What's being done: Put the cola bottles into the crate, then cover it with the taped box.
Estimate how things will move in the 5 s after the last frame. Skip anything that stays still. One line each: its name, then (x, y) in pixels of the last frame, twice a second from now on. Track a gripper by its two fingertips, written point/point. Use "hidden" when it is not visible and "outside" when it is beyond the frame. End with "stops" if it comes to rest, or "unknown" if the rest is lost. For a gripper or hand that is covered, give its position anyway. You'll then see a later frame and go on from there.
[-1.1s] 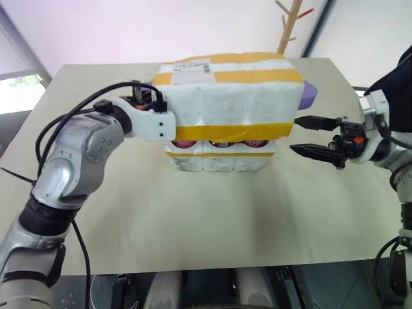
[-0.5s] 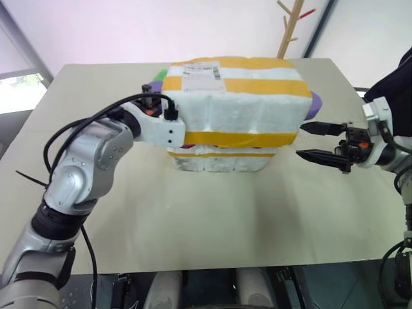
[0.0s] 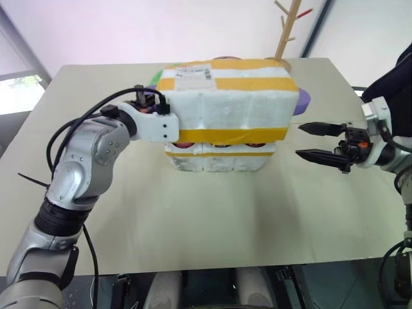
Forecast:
white foam box with yellow tape: (227, 101) (230, 104) (228, 105) (225, 106) (220, 106) (218, 106) stops
left gripper: (169, 96)/(176, 111) (167, 102)/(179, 122) (145, 101)/(163, 127) (124, 100)/(146, 131) (134, 78)/(156, 104) (138, 67)/(159, 92) (140, 83)/(157, 112) (115, 123)/(131, 148) (111, 133)/(127, 158) (113, 136)/(129, 160) (107, 137)/(124, 161)
right gripper: (298, 127)/(295, 152) (297, 126)/(294, 151) (300, 121)/(297, 146) (303, 117)/(300, 142) (295, 94)/(296, 121) (266, 74)/(269, 104) (237, 83)/(240, 114) (226, 72)/(226, 102) (234, 60)/(233, 90) (246, 49)/(245, 80) (283, 77)/(284, 105)

